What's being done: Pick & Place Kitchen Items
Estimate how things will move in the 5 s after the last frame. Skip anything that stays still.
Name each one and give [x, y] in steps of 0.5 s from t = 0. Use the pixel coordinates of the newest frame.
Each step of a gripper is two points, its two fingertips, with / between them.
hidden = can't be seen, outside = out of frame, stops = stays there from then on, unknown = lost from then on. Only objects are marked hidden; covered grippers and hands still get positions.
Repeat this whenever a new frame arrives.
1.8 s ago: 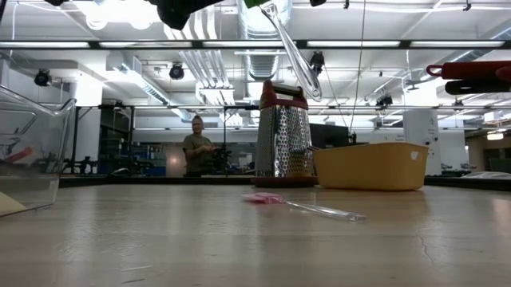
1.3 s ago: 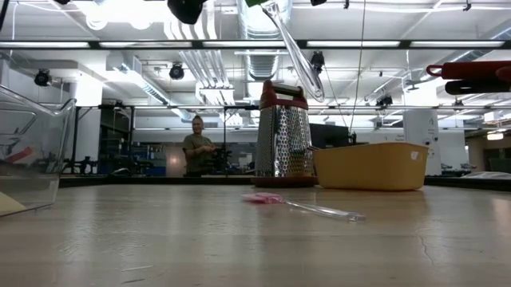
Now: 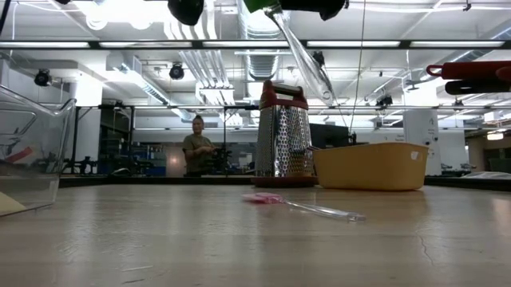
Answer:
green spatula with clear handle: [290, 45] [286, 50] hidden hidden hidden [2, 174] [3, 199] [3, 205] stops
pink spatula with clear handle: [303, 206] [303, 206] [303, 206] [303, 206] [303, 206] [303, 206] [303, 206] [303, 206] [303, 206] [308, 205] [316, 203]
robot's left gripper: outside outside outside outside outside outside [18, 8]/outside outside outside outside outside
robot's right gripper: outside/[261, 7] [269, 11]/[270, 27] [291, 37]/[288, 52] [289, 33]/[288, 54] [290, 35]/[288, 53] [289, 36]/[288, 53] [293, 48]/[293, 63] [259, 103]/[270, 110] [246, 154]/[267, 156] [243, 202]/[264, 193] [258, 208]/[268, 203]

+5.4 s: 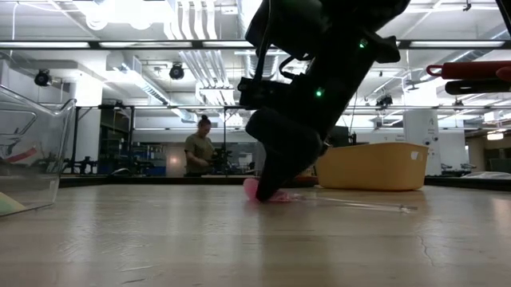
pink spatula with clear handle: [326, 199] [340, 130] [328, 49] [312, 33] [309, 23] [307, 25] [306, 27] hidden hidden [18, 70] [8, 70]
robot's right gripper: [264, 202]/[265, 201] [266, 115]/[266, 116] [240, 14]/[240, 16] outside outside outside outside outside/[263, 1] outside/[269, 13] outside/[267, 14] outside/[266, 12]

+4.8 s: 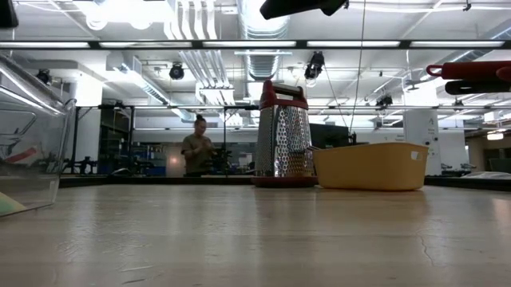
robot's left gripper: outside outside outside outside [186, 1]/[186, 1] [167, 14]/[166, 13] [130, 26]/[129, 26] [111, 36]/[110, 35] [105, 48]/[104, 48] [111, 52]/[110, 52] [111, 54]/[110, 54]
robot's right gripper: outside/[266, 14] outside/[263, 11] outside/[257, 16] [237, 39]/[237, 45] [231, 37]/[231, 37] [319, 20]/[319, 20] [376, 14]/[376, 14] [401, 32]/[401, 32] [416, 48]/[416, 48] [413, 68]/[413, 68] [413, 70]/[413, 70]

